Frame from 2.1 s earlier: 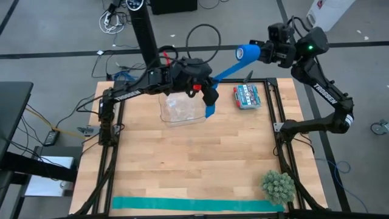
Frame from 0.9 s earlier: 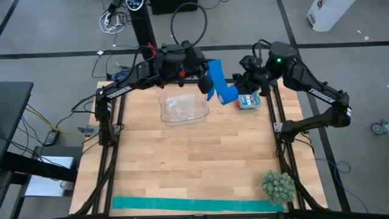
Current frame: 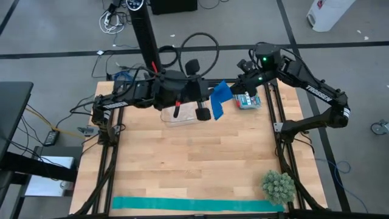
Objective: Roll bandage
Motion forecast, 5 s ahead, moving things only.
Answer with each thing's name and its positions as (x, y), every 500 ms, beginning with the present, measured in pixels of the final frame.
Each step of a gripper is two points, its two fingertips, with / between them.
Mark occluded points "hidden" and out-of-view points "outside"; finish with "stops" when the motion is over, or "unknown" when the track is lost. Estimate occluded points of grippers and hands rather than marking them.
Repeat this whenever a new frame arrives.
blue bandage roll: (221, 97) (219, 94) (217, 91) (217, 87) (220, 83) (222, 83) (223, 84) (220, 83) (213, 79) (213, 73) (214, 70)
robot's left gripper: (221, 86)/(221, 86) (217, 105)/(217, 106) (219, 105)/(221, 112) (206, 101)/(208, 112) (199, 96)/(204, 105) (206, 89)/(211, 96) (210, 89)/(211, 92) (204, 73)/(204, 74) (204, 60)/(205, 60) (207, 74)/(208, 74) (207, 82)/(207, 83)
robot's right gripper: (224, 93)/(224, 93) (220, 87)/(220, 87) (217, 81)/(217, 81) (220, 80)/(220, 80) (224, 76)/(224, 76) (227, 76)/(227, 76) (226, 78)/(226, 78) (226, 83)/(226, 83) (223, 89)/(223, 89) (224, 70)/(224, 70) (221, 61)/(221, 61)

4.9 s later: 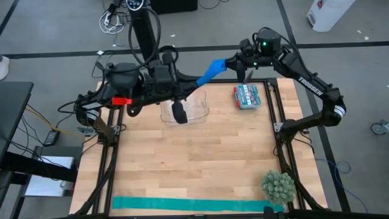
blue bandage roll: (213, 69) (219, 74) (223, 76) (227, 73) (236, 72) (246, 72) (255, 67) (260, 69) (258, 73) (250, 80) (242, 88)
robot's left gripper: (207, 79)/(207, 79) (216, 97)/(216, 97) (222, 104)/(222, 105) (225, 108)/(225, 108) (229, 112)/(229, 112) (230, 111)/(230, 111) (230, 107)/(230, 107) (228, 93)/(228, 93) (229, 81)/(229, 82) (231, 75)/(231, 76) (227, 68)/(227, 68)
robot's right gripper: (221, 63)/(221, 63) (224, 56)/(224, 56) (225, 53)/(225, 53) (229, 47)/(229, 47) (239, 45)/(239, 45) (251, 47)/(251, 47) (261, 52)/(261, 52) (265, 60)/(265, 60) (263, 68)/(263, 68) (251, 81)/(251, 81) (246, 93)/(246, 93)

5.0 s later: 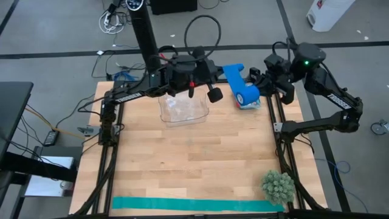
blue bandage roll: (242, 88) (235, 89) (231, 92) (232, 92) (231, 97) (229, 89) (226, 84) stops
robot's left gripper: (227, 68)/(227, 68) (228, 62)/(228, 63) (229, 68)/(231, 74) (233, 83)/(235, 94) (227, 96)/(229, 107) (223, 87)/(227, 97) (218, 73)/(224, 85) (207, 82)/(212, 92) (205, 82)/(210, 92) (201, 95)/(207, 102) (206, 98)/(212, 104)
robot's right gripper: (246, 93)/(246, 93) (238, 104)/(238, 104) (229, 105)/(229, 105) (228, 97)/(228, 97) (225, 94)/(225, 94) (226, 88)/(226, 88) (225, 89)/(225, 89) (226, 89)/(226, 89) (226, 88)/(226, 88) (228, 80)/(228, 80) (229, 84)/(229, 84)

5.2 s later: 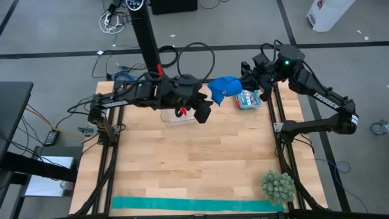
blue bandage roll: (224, 87) (227, 86) (229, 85) (228, 85) (226, 87) (220, 86) (213, 85) (208, 85) (206, 84) (204, 82) (202, 81)
robot's left gripper: (207, 97)/(212, 103) (217, 99)/(221, 106) (220, 97)/(222, 102) (213, 83)/(213, 84) (216, 71)/(216, 71) (218, 69)/(218, 69) (201, 54)/(201, 55) (186, 41)/(186, 41) (176, 36)/(176, 36) (175, 36)/(175, 36) (180, 44)/(180, 44)
robot's right gripper: (231, 85)/(231, 85) (234, 84)/(234, 84) (235, 83)/(235, 83) (234, 86)/(234, 86) (229, 93)/(229, 93) (224, 96)/(224, 96) (223, 106)/(223, 106) (227, 120)/(227, 120) (231, 120)/(231, 120) (229, 113)/(229, 113) (222, 109)/(222, 109)

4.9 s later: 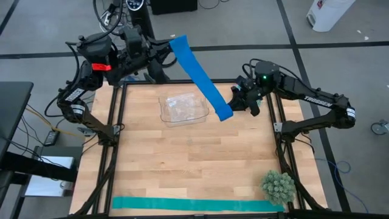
blue bandage roll: (202, 80) (203, 88) (208, 87) (215, 88) (219, 92) (223, 89) (227, 81) (233, 73) (236, 73) (236, 79) (235, 85)
robot's left gripper: (178, 41)/(178, 41) (189, 62)/(189, 62) (195, 77)/(195, 78) (216, 104)/(216, 105) (222, 121)/(222, 121) (229, 125)/(229, 126) (226, 117)/(226, 117) (226, 107)/(226, 107) (225, 98)/(225, 98) (223, 89)/(223, 90) (219, 78)/(219, 78)
robot's right gripper: (223, 110)/(223, 110) (216, 106)/(216, 106) (217, 93)/(217, 93) (218, 81)/(218, 81) (218, 73)/(218, 73) (219, 65)/(219, 65) (226, 58)/(226, 58) (235, 54)/(235, 54) (239, 61)/(239, 61) (238, 74)/(238, 74) (236, 87)/(236, 87)

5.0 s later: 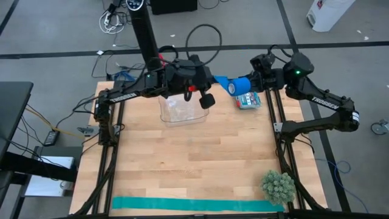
blue bandage roll: (235, 85) (232, 87) (229, 89) (227, 89) (227, 88) (227, 86) (226, 88) (224, 89) (220, 85) (218, 75) (222, 76)
robot's left gripper: (219, 78)/(219, 78) (223, 69)/(223, 70) (226, 72)/(226, 72) (228, 78)/(228, 78) (227, 83)/(227, 87) (229, 84)/(230, 90) (225, 85)/(227, 93) (224, 91)/(227, 99) (218, 95)/(219, 103) (224, 106)/(224, 114) (214, 104)/(217, 111)
robot's right gripper: (236, 87)/(236, 87) (229, 99)/(229, 99) (228, 96)/(228, 96) (225, 92)/(225, 92) (226, 85)/(226, 85) (220, 88)/(220, 88) (221, 87)/(221, 87) (221, 86)/(221, 86) (221, 87)/(221, 87) (219, 75)/(219, 75) (227, 72)/(227, 72)

